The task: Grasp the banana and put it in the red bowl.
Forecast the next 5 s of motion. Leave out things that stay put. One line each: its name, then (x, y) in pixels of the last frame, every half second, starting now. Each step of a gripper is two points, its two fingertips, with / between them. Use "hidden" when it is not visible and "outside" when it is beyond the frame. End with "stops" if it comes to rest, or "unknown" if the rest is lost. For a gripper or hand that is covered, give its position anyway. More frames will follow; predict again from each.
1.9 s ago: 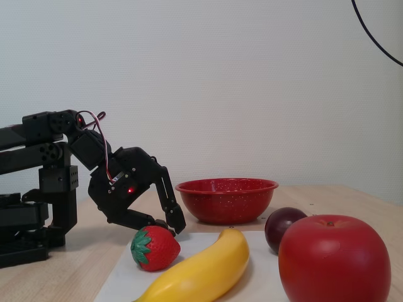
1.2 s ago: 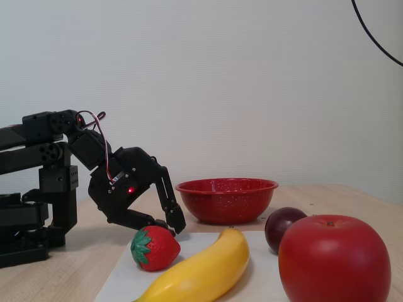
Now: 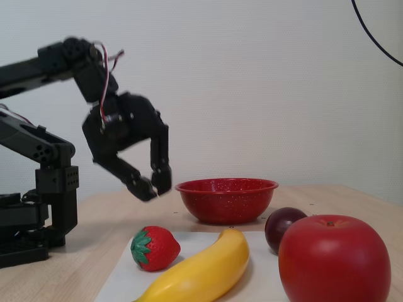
black robot gripper: (150, 200)/(161, 194) (138, 187)/(150, 184) (138, 186)/(151, 185) (156, 198)/(184, 195) (147, 221)/(232, 210) (153, 239)/(253, 229) (165, 255)/(267, 248) (162, 272)/(265, 273) (163, 276)/(267, 279) (166, 277)/(270, 281) (176, 271)/(262, 274)

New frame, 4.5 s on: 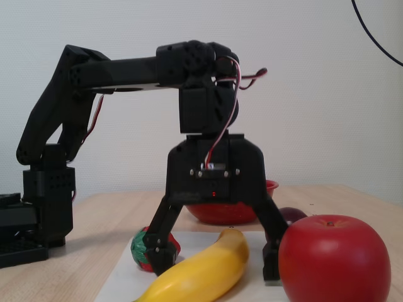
yellow banana: (203, 273) (201, 269) (198, 266) (192, 262) (191, 238) (184, 215) (196, 170) (209, 141) (217, 149) (230, 167) (230, 179)
black robot gripper: (166, 277)/(270, 281) (176, 271)/(262, 274) (186, 264)/(253, 268) (187, 259)/(243, 264) (183, 232)/(242, 236) (176, 212)/(230, 215) (182, 175)/(230, 171) (193, 152)/(230, 140) (205, 158)/(230, 140) (211, 164)/(230, 145) (206, 162)/(221, 150)

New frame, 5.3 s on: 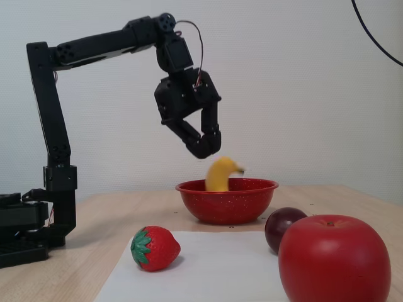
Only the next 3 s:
black robot gripper: (204, 158)/(212, 154) (205, 172)/(213, 166) (206, 185)/(214, 178) (207, 199)/(215, 191) (196, 211)/(203, 205) (185, 224)/(191, 220) (174, 237)/(179, 234)

